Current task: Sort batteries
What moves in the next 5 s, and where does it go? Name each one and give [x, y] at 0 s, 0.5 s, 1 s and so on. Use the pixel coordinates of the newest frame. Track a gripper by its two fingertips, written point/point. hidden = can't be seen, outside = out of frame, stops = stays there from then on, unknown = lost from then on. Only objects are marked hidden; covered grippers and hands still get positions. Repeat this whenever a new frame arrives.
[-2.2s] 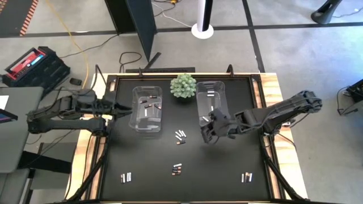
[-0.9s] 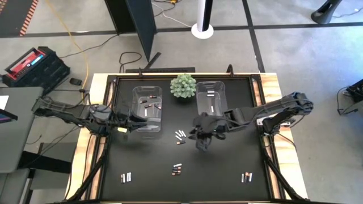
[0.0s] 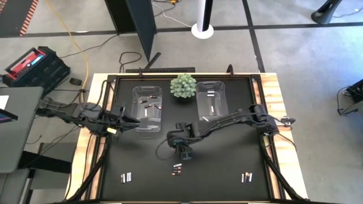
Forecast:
left gripper: [139, 126]/[140, 122] [138, 126]/[139, 122] [143, 127]/[143, 124] [158, 137]/[159, 133] [173, 149]/[173, 143] [180, 147]/[179, 141] [182, 147]/[181, 140] [181, 146]/[180, 140] [181, 145]/[180, 141] [181, 144]/[180, 141] [189, 149]/[189, 145]
right gripper: [178, 147]/[177, 139] [179, 146]/[178, 139] [179, 145]/[178, 139] [185, 144]/[184, 138] [203, 144]/[202, 137] [215, 154]/[213, 147] [222, 157]/[220, 151] [225, 155]/[222, 149] stops

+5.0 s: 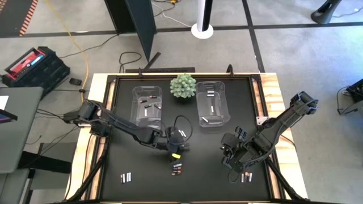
white battery: hidden [178, 138] [178, 138] [178, 138] [178, 138] [178, 138] [178, 138] [178, 138] [178, 138] [178, 138] [166, 146]
left gripper: [189, 149]/[189, 145] [162, 117]/[162, 114] [157, 118]/[157, 114] [153, 118]/[152, 115] [151, 118]/[150, 114] [150, 115]/[148, 110] [146, 108]/[147, 102] [145, 109]/[145, 104] stops
right gripper: [223, 154]/[220, 148] [221, 151]/[218, 145] [215, 144]/[211, 138] [208, 137]/[205, 131] [205, 132]/[202, 127] [200, 126]/[199, 121] [189, 115]/[192, 110] [182, 122]/[186, 117] [178, 131]/[183, 127] [179, 136]/[184, 131] [180, 136]/[185, 132]

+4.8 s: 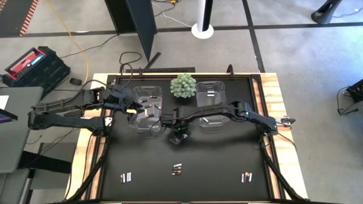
white battery: hidden [161, 150] [149, 157] [140, 162] [136, 164] [132, 167] stops
right gripper: [179, 136]/[185, 132] [180, 136]/[185, 133] [181, 136]/[185, 132] [181, 135]/[185, 132] [181, 135]/[185, 132] [181, 135]/[185, 132] [182, 136]/[187, 132] [184, 137]/[188, 132] [185, 136]/[188, 132] [185, 135]/[188, 131] [184, 129]/[187, 127]

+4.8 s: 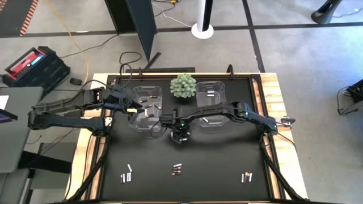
white battery: [187, 133] hidden hidden hidden hidden hidden hidden [210, 110] hidden hidden hidden
right gripper: [185, 134]/[187, 131] [183, 123]/[186, 120] [184, 106]/[186, 103] [189, 102]/[192, 99] [206, 109]/[208, 106] [209, 112]/[212, 109] [209, 113]/[213, 108] [211, 107]/[216, 103] [209, 109]/[213, 104] [193, 126]/[195, 120] [185, 138]/[186, 132]

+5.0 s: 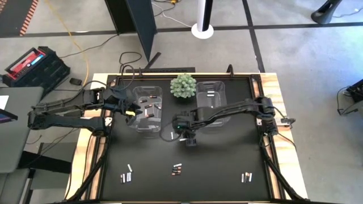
right gripper: [185, 138]/[186, 132] [183, 142]/[183, 136] [184, 142]/[183, 137] [183, 142]/[183, 137] [183, 141]/[183, 138] [182, 133]/[182, 129] [185, 122]/[185, 119] [202, 105]/[204, 103] [211, 101]/[213, 99] [209, 105]/[211, 103] [208, 105]/[212, 101]

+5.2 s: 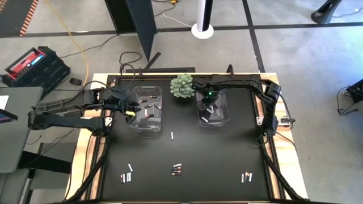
white battery: hidden [212, 103] [215, 101] hidden hidden [218, 98] stops
left gripper: [142, 110]/[140, 104] [142, 110]/[140, 104] [142, 110]/[140, 104] [145, 114]/[144, 109] [149, 117]/[148, 112] [157, 117]/[154, 114] [169, 121]/[164, 119] [175, 128]/[168, 127] [175, 136]/[168, 135] stops
right gripper: [208, 105]/[213, 101] [210, 100]/[214, 95] [212, 99]/[216, 95] [212, 105]/[216, 100] [213, 110]/[217, 105] [225, 110]/[228, 105] [237, 110]/[240, 104] [242, 109]/[245, 104] stops

